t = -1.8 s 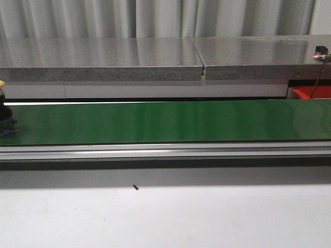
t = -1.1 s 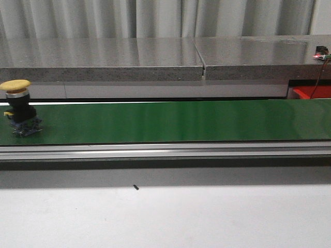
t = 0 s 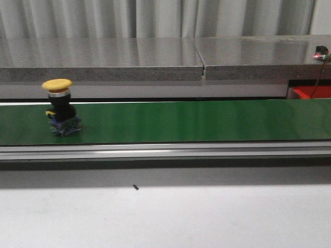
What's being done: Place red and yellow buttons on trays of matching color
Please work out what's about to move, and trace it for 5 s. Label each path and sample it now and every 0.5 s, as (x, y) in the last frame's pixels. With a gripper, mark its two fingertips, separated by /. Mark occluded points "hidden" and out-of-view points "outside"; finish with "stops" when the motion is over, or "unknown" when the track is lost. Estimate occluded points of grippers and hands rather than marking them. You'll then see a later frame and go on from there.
yellow push button: (62, 107) (85, 107) (105, 106) (128, 106) (146, 106) (166, 106) (186, 106) (206, 105) (225, 105) (243, 104) (263, 104)
yellow push button: hidden hidden hidden hidden hidden (0, 104) (8, 104) (23, 103) (41, 103) (58, 102) (77, 102)
robot's right gripper: outside outside outside outside outside outside outside outside outside (294, 25)/(330, 33) (265, 72)/(299, 77)

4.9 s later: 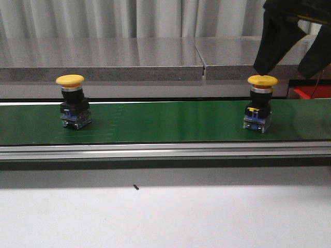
yellow push button: (260, 104) (279, 104) (311, 61) hidden hidden hidden hidden hidden hidden hidden hidden
yellow push button: (73, 102) (93, 101) (111, 101) (130, 101) (148, 101) (165, 101) (183, 100) (201, 100) (220, 100) (240, 99) (258, 99)
robot's right gripper: (267, 65)/(302, 70) (268, 84)/(287, 86) (300, 39)/(320, 43) outside outside outside outside outside outside outside (274, 55)/(303, 61)

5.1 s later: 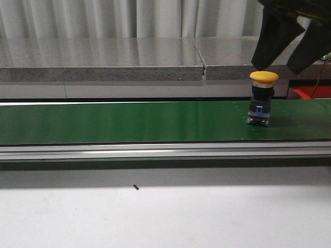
yellow push button: (262, 99) (271, 97) (283, 78) hidden hidden hidden hidden hidden hidden hidden hidden
robot's right gripper: (265, 60)/(294, 65) (258, 82)/(277, 85) (274, 61)/(293, 64) outside outside outside outside outside outside outside outside

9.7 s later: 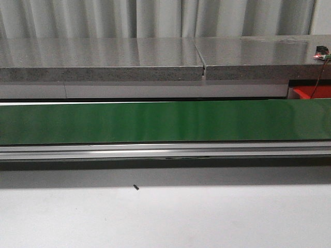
red push button: hidden hidden hidden hidden hidden (4, 104) (21, 104) (41, 104) (59, 103) (76, 103) (96, 102)

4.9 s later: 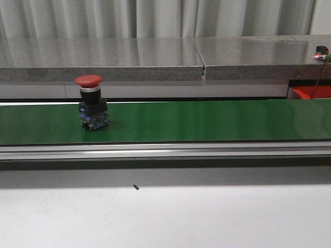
red push button: (92, 102) (110, 102) (129, 102) (148, 102) (167, 102) (184, 101) (201, 101) (220, 100) (239, 100) (265, 92) (285, 80)
red push button: hidden hidden hidden hidden hidden hidden (29, 102) (40, 102) (59, 102) (78, 102) (99, 101)
robot's right gripper: outside outside outside outside outside outside outside (280, 18)/(306, 22) (240, 71)/(263, 72) (241, 85)/(258, 85) (314, 60)/outside

